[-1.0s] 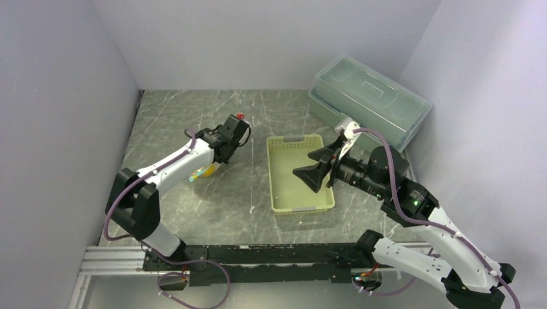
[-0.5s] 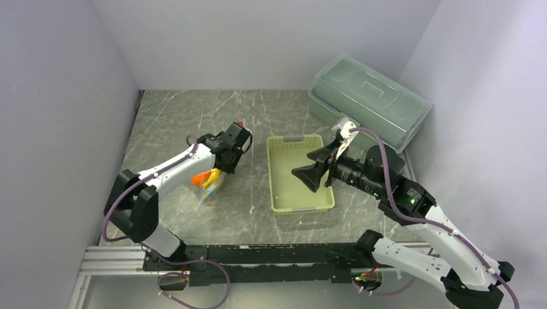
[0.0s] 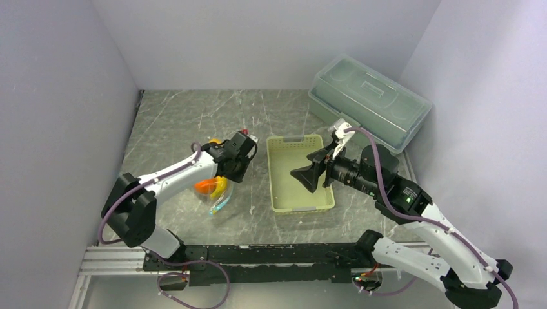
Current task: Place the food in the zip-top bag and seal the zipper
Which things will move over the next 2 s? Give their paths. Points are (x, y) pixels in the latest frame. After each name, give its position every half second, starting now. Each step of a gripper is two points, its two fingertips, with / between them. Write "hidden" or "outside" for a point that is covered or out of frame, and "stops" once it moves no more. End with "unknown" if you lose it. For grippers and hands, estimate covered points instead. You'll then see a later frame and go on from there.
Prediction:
clear zip-top bag with blue zipper and toy food: (215, 178) (226, 181) stops
robot's left gripper: (232, 175)/(238, 178) (236, 171)/(244, 175) (230, 164)/(241, 169) (216, 159)/(235, 167) (205, 158)/(231, 169)
robot's right gripper: (292, 171)/(307, 156) (291, 173)/(307, 158) (292, 171)/(311, 159) (296, 168)/(319, 160) (307, 162)/(332, 162)

